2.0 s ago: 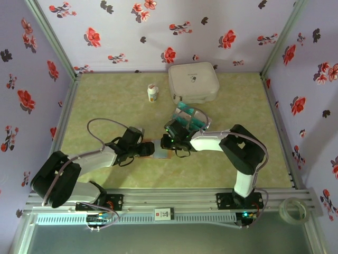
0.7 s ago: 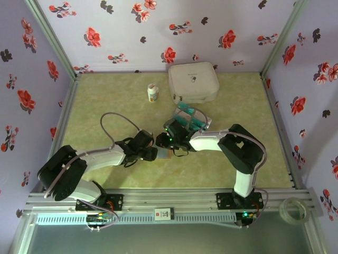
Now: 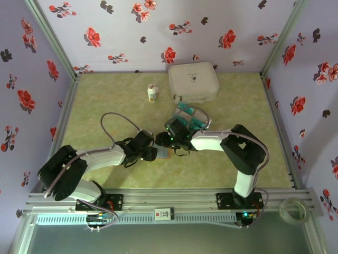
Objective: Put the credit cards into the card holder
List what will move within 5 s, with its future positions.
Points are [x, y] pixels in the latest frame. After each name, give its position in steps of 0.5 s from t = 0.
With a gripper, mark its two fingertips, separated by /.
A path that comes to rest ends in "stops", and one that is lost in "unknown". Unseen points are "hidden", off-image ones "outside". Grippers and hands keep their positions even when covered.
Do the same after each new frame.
robot's left gripper: [142, 149]/[154, 152] [142, 149]/[154, 152] [141, 147]/[154, 150] [126, 139]/[145, 139] [122, 140]/[140, 138] [124, 140]/[142, 138] [127, 144]/[145, 142] [129, 145]/[147, 144] [130, 145]/[148, 145] [132, 145]/[150, 144] [133, 144]/[150, 142]
robot's right gripper: [158, 141]/[165, 142] [156, 141]/[162, 142] [155, 142]/[161, 143] [142, 133]/[149, 135] [137, 142]/[144, 143] [155, 135]/[163, 136] [168, 145]/[176, 144] [174, 148]/[180, 147] [184, 147]/[184, 147] [186, 134]/[198, 134] [175, 131]/[185, 131]

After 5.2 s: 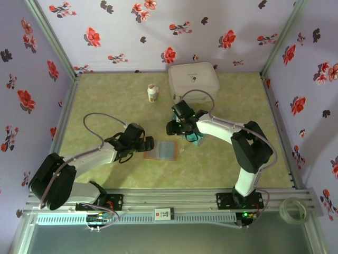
teal credit card: [193, 139] [193, 138] [191, 135] [191, 133] [191, 133] [191, 133] [191, 133] [191, 133] [190, 132] hidden hidden
robot's left gripper: [132, 144]/[150, 142] [130, 142]/[147, 139] [128, 143]/[146, 140] [128, 144]/[146, 140] [127, 143]/[145, 141] [126, 140]/[145, 138] [127, 141]/[145, 139] stops
robot's right gripper: [170, 131]/[180, 131] [163, 134]/[172, 133] [165, 124]/[173, 124] [165, 117]/[175, 116] [182, 125]/[193, 122] [186, 129]/[193, 126] [187, 131]/[194, 129] [188, 132]/[193, 130] [189, 131]/[190, 131] [188, 129]/[188, 129] [184, 119]/[184, 119]

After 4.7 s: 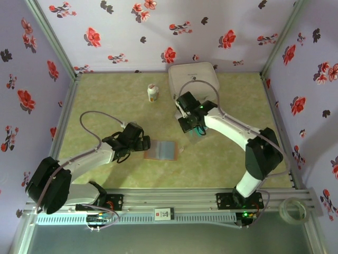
teal credit card: hidden hidden [172, 136] [174, 140] [186, 137] [185, 138] [179, 140] [173, 142] [171, 142] [169, 144] [167, 146]
robot's left gripper: [127, 142]/[146, 141] [127, 141]/[146, 140] [126, 142]/[145, 142] [134, 146]/[152, 147] [143, 149]/[161, 150] [149, 154]/[166, 155] [137, 148]/[156, 148] [134, 150]/[152, 150] [132, 153]/[150, 153] stops
robot's right gripper: [188, 124]/[188, 124] [181, 122]/[181, 122] [173, 134]/[173, 134] [176, 138]/[176, 138] [189, 135]/[189, 135] [188, 137]/[188, 137] [183, 136]/[183, 136] [174, 141]/[174, 141] [173, 141]/[173, 141] [173, 143]/[173, 143] [170, 145]/[170, 145]

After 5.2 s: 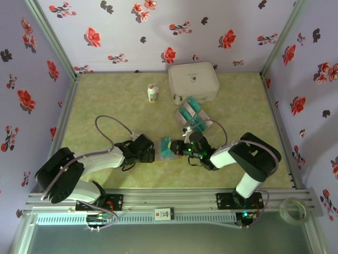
robot's right gripper: [169, 145]/[169, 145] [169, 144]/[169, 144] [170, 146]/[170, 146] [169, 147]/[170, 147] [169, 148]/[171, 149] [169, 149]/[170, 149] [169, 149]/[170, 149] [170, 148]/[170, 148] [169, 148]/[169, 148] [166, 146]/[169, 147] [170, 144]/[176, 145]

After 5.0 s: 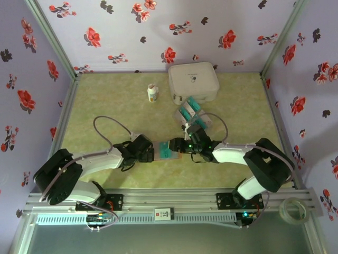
teal credit card: [165, 150] [165, 150] [165, 150] [163, 150] [159, 150] [159, 150] [158, 150] [156, 151] [153, 151] stops
robot's left gripper: [131, 152]/[149, 153] [124, 152]/[143, 151] [123, 151]/[142, 151] [123, 152]/[142, 152] [124, 151]/[142, 152] [119, 150]/[138, 150] stops
robot's right gripper: [170, 144]/[176, 145] [172, 145]/[174, 145] [173, 148]/[174, 148] [170, 148]/[171, 148] [166, 149]/[167, 149] [168, 149]/[169, 149] [167, 149]/[168, 149] [164, 149]/[165, 149] [160, 150]/[160, 149] [158, 150]/[158, 149] [166, 149]/[167, 149]

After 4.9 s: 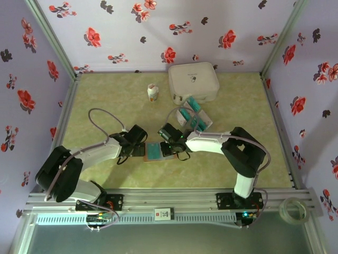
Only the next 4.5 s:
robot's left gripper: [120, 149]/[139, 149] [119, 149]/[138, 148] [119, 149]/[138, 149] [119, 149]/[138, 149] [119, 149]/[138, 149] [119, 149]/[138, 149] [119, 146]/[138, 146] [120, 145]/[139, 144] [125, 144]/[144, 144] [130, 144]/[149, 145]
robot's right gripper: [166, 150]/[167, 150] [163, 146]/[163, 146] [160, 148]/[160, 147] [158, 149]/[158, 149] [154, 149]/[155, 149] [153, 149]/[154, 149] [162, 147]/[163, 147] [168, 148]/[169, 148] [168, 142]/[174, 142] [167, 143]/[172, 142]

